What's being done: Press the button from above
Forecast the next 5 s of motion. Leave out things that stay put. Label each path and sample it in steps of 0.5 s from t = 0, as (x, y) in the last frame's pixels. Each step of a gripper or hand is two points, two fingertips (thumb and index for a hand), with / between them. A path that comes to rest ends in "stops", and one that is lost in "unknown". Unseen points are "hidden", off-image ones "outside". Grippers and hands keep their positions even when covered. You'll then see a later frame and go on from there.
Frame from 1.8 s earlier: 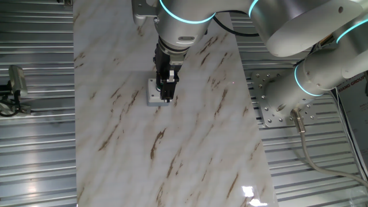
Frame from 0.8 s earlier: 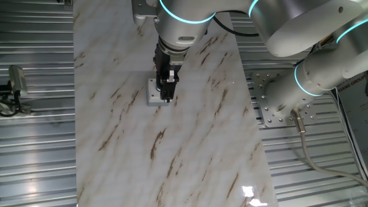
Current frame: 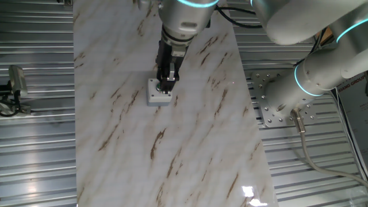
gripper: (162, 91)/(160, 72) (160, 85)/(160, 81) (160, 82)/(160, 82) (160, 83)/(160, 83) (160, 82)/(160, 82) (161, 81)/(161, 81) (161, 79)/(161, 79) (160, 76)/(160, 76) stops

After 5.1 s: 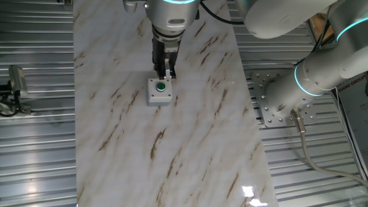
gripper: (160, 76)/(160, 76) (160, 76)/(160, 76) (158, 76)/(158, 76) (157, 78)/(157, 78) (155, 81)/(155, 81) (155, 83)/(155, 83) (160, 83)/(160, 83) stops

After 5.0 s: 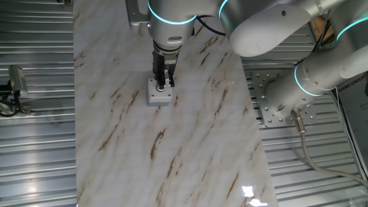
gripper: (160, 85)/(160, 85) (159, 85)/(159, 85) (159, 85)/(159, 85) (162, 85)/(162, 85) (162, 85)/(162, 85) (162, 84)/(162, 84) (159, 84)/(159, 84) (149, 82)/(149, 82) (136, 80)/(136, 80) (118, 76)/(118, 76) (103, 73)/(103, 73)

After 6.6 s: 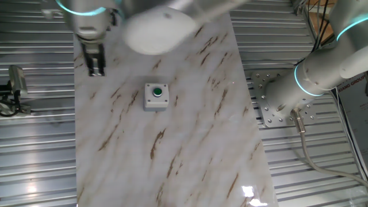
grey box with green button: (156, 97) (156, 97) (166, 101) (170, 105) (173, 101) stops
human hand: outside outside outside (154, 201)/(164, 185) (160, 122)/(173, 113) outside outside outside outside outside outside
gripper: (97, 72)/(97, 72) (130, 82)/(130, 82) (162, 91)/(162, 91) (174, 90)/(174, 90) stops

